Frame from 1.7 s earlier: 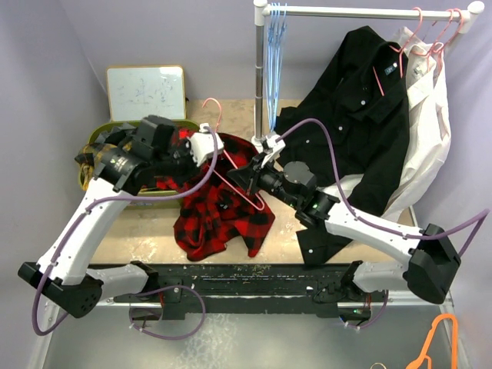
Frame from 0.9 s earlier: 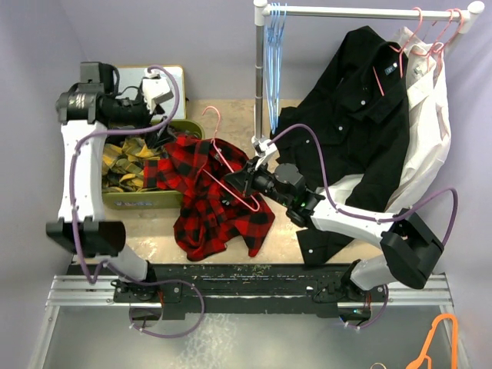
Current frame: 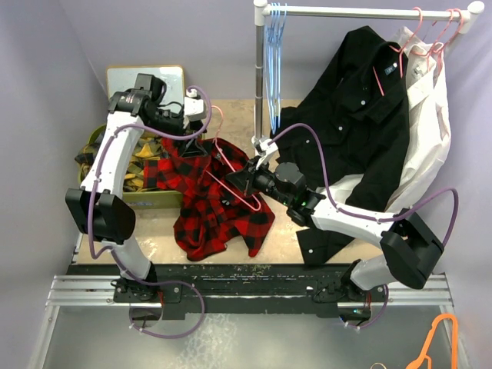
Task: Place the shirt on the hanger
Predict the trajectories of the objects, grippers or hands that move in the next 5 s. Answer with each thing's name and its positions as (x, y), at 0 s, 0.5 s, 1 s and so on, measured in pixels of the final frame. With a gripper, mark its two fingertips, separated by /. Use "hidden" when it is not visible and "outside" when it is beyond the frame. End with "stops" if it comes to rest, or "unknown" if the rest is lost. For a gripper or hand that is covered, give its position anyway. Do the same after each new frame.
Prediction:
red and black plaid shirt: (215, 195) (215, 195) (214, 195) (213, 195) (212, 195) (212, 195) (212, 194) (211, 194) (214, 190) (219, 184) (204, 157)
pink hanger: (218, 165) (218, 165) (220, 163) (213, 158) (209, 156) (208, 155) (205, 153) (203, 155) (203, 147) (204, 133) (184, 98)
robot's left gripper: (208, 132)/(209, 154) (211, 140)/(210, 154) (210, 148)/(210, 148) (204, 148)/(204, 148) (195, 149)/(195, 149) (193, 148)/(193, 149) (191, 148)/(191, 148) (185, 149)/(185, 149) (188, 140)/(189, 141) (196, 133)/(196, 133) (171, 90)/(171, 91)
robot's right gripper: (228, 175)/(228, 175) (228, 175)/(228, 175) (230, 175)/(230, 175) (234, 170)/(249, 160) (271, 177)/(292, 169) (259, 187)/(274, 182) (259, 178)/(259, 178) (280, 169)/(280, 169) (278, 163)/(278, 163) (222, 148)/(222, 148) (182, 114)/(182, 114)

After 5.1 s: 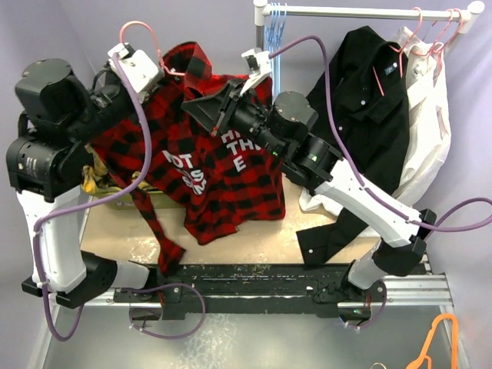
red and black plaid shirt: (198, 148) (177, 140) (188, 189) (188, 197) (190, 201) (192, 198) (195, 199) (217, 205) (298, 219) (321, 183) (323, 134)
pink hanger: (178, 87) (164, 79) (188, 148) (195, 163) (198, 170) (201, 168) (215, 171) (252, 180) (335, 171) (348, 116) (358, 52)
robot's left gripper: (161, 81)/(162, 82) (145, 73)/(146, 74) (178, 141)/(178, 142) (187, 155)/(187, 155) (191, 161)/(191, 162) (198, 160)/(198, 160) (200, 148)/(201, 167) (187, 125)/(197, 160) (135, 91)/(169, 115) (100, 93)/(143, 102) (89, 100)/(133, 106)
robot's right gripper: (183, 104)/(183, 104) (166, 103)/(166, 103) (198, 164)/(219, 153) (259, 176)/(278, 144) (252, 204)/(256, 182) (239, 185)/(239, 183) (250, 191)/(250, 191) (282, 209)/(282, 209) (355, 197)/(355, 197) (349, 135)/(349, 135) (371, 75)/(371, 75)

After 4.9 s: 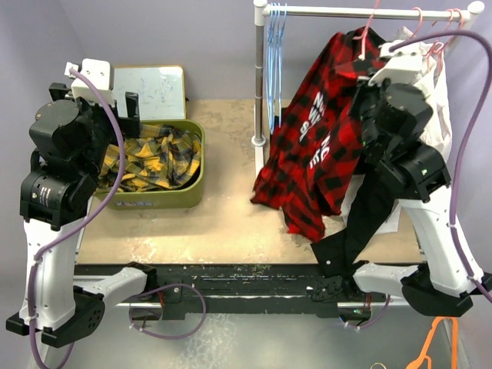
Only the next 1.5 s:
pink hanger: (357, 53) (363, 47) (350, 62) (346, 67)
robot's left gripper: (88, 99)/(132, 105) (90, 100)/(134, 106) (88, 103)/(132, 108) (77, 126)/(119, 128)
robot's right gripper: (363, 82)/(364, 82) (370, 65)/(370, 65) (338, 92)/(359, 94) (368, 89)/(406, 95)

